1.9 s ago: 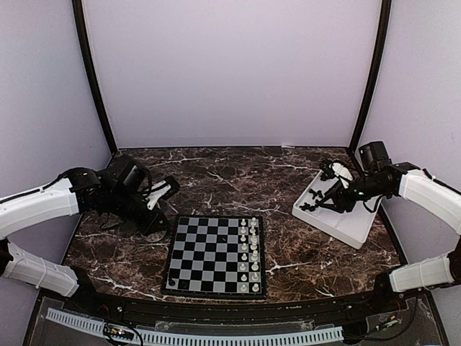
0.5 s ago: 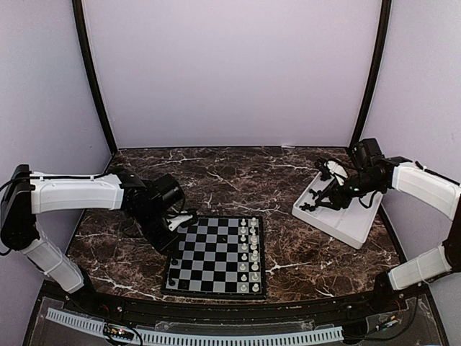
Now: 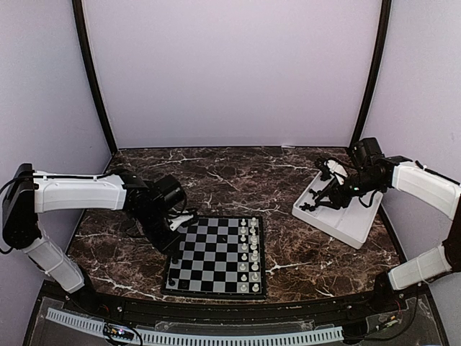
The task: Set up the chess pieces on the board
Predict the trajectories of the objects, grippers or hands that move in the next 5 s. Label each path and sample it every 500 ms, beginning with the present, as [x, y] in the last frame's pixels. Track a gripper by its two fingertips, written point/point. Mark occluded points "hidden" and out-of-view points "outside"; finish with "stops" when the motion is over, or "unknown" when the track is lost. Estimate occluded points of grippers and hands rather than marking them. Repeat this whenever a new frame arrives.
robot's left gripper: [176, 254]/[178, 255] [177, 255]/[179, 256] [175, 256]/[179, 259] [175, 256]/[180, 261] [177, 258]/[182, 262] [174, 259]/[177, 261] [174, 260]/[176, 262] [171, 260]/[174, 262] [172, 260]/[176, 263] [173, 255]/[180, 261] [189, 196]/[204, 208]
robot's right gripper: [317, 202]/[322, 194] [316, 203]/[322, 195] [316, 203]/[322, 195] [316, 203]/[322, 195] [316, 203]/[321, 195] [316, 203]/[321, 195] [316, 203]/[321, 195] [316, 203]/[321, 195] [316, 203]/[321, 195] [316, 203]/[321, 195] [319, 187]/[323, 183]

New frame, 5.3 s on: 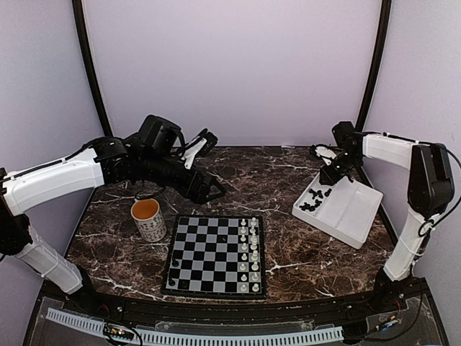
black chess piece: [308, 206] [308, 206] [308, 206] [308, 206] [308, 206] [308, 206] [308, 206] [308, 206] [303, 203] [298, 199] [297, 197]
white tray: [337, 208] [337, 208] [338, 208] [339, 208] [339, 208] [339, 208] [339, 208] [338, 208] [332, 208] [327, 207] [326, 206]
robot's left gripper: [206, 180]/[225, 193] [232, 176]/[246, 186] [239, 183]/[250, 191] [244, 186]/[255, 192] [245, 187]/[256, 193] [248, 173]/[263, 179] [259, 175]/[273, 183] [250, 178]/[264, 187] [249, 181]/[263, 191] stops
robot's right gripper: [321, 182]/[326, 179] [318, 192]/[323, 189] [317, 191]/[321, 188] [321, 192]/[326, 190] [321, 192]/[324, 191] [324, 166]/[327, 165] [328, 180]/[330, 176] [321, 192]/[322, 185] [305, 217]/[304, 211] [292, 192]/[293, 187] [299, 188]/[301, 183]

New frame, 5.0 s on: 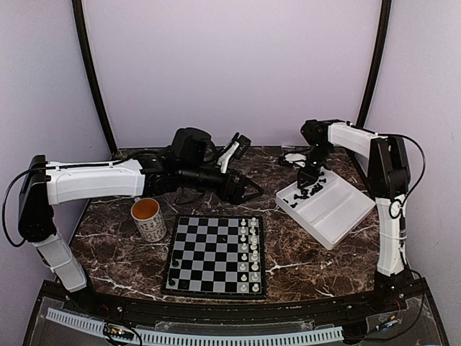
black chess piece: [297, 197] [297, 197] [297, 197] [293, 170] [285, 155] [286, 143] [286, 143] [283, 145] [282, 147] [278, 154] hidden
robot's left gripper: [249, 183]/[263, 193] [249, 183]/[263, 193] [249, 184]/[263, 194] [251, 179]/[266, 188] [270, 167]/[287, 170] [281, 158]/[292, 160] [287, 154]/[295, 156] [288, 151]/[294, 152] [289, 152]/[291, 152] [272, 188]/[273, 189] [249, 237]/[249, 236]
robot's right gripper: [299, 188]/[301, 183] [296, 199]/[298, 193] [296, 198]/[297, 195] [288, 171]/[290, 169] [281, 147]/[281, 148] [285, 133]/[284, 135] [284, 134]/[283, 135] [282, 136]/[280, 138] [281, 139]/[280, 141] [296, 138]/[297, 132] [273, 206]/[269, 192]

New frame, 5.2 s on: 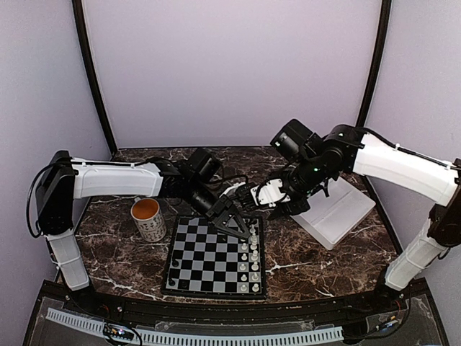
black chess piece: hidden hidden hidden [254, 213] [254, 211] [254, 210] [254, 209] hidden hidden [184, 233] [182, 240]
robot's left gripper: [247, 237]/[248, 237] [250, 235]/[250, 233] [249, 237]/[249, 235] [226, 200]/[230, 207] [242, 187]/[250, 196] [254, 191]/[258, 195] [256, 193]/[258, 196] [238, 196]/[240, 198] [183, 213]/[186, 214] [183, 228]/[186, 229] [181, 238]/[184, 240]
robot's right gripper: [270, 218]/[264, 204] [256, 232]/[250, 220] [253, 227]/[251, 221] [259, 218]/[258, 214] [254, 213]/[253, 209] [254, 211]/[253, 207] [254, 211]/[253, 208] [275, 205]/[274, 193] [318, 205]/[322, 197] [321, 202]/[325, 194] [321, 202]/[325, 194]

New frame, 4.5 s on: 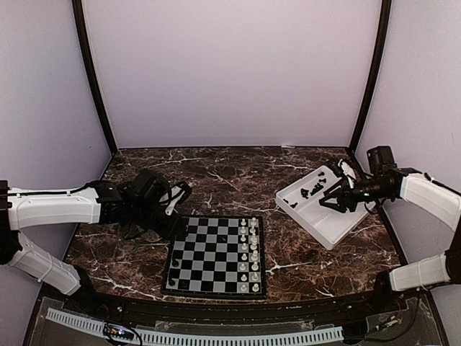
black chess piece: [184, 232] [182, 239] [181, 245] stops
robot's left gripper: [183, 227]/[185, 229] [182, 237]/[184, 239] [180, 239]/[183, 241] [178, 238]/[181, 240] [174, 239]/[182, 244] [182, 202]/[194, 209] [201, 175]/[213, 180] [219, 184]/[230, 190] [226, 189]/[237, 194] [232, 184]/[242, 189] [248, 190]/[258, 195]
robot's right gripper: [321, 202]/[325, 194] [321, 202]/[325, 194] [321, 202]/[325, 193] [321, 202]/[325, 193] [321, 202]/[325, 193] [320, 180]/[326, 173] [310, 183]/[314, 178] [306, 190]/[310, 184] [300, 193]/[304, 188] [299, 194]/[302, 191] [303, 188]/[308, 188]

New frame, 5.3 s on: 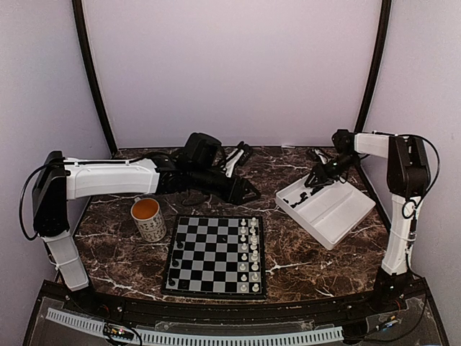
black chess piece: hidden hidden [323, 180] [323, 180] [322, 180] [322, 180] [322, 180] [322, 181] [323, 181] [317, 172] [298, 184]
robot's left gripper: [250, 191]/[259, 196] [246, 194]/[256, 199] [242, 196]/[252, 202] [242, 196]/[252, 202] [242, 196]/[252, 203] [243, 197]/[252, 203] [242, 199]/[252, 205] [242, 199]/[252, 205] [243, 199]/[253, 205] [252, 180]/[262, 184] [275, 180]/[284, 183]
robot's right gripper: [306, 185]/[311, 186] [310, 178]/[313, 176] [320, 180]/[323, 177] [324, 181]/[328, 177] [325, 183]/[328, 178] [326, 184]/[327, 182] [324, 185]/[328, 180] [321, 186]/[323, 183] [322, 187]/[324, 185] [316, 170]/[318, 168] [297, 183]/[298, 181]

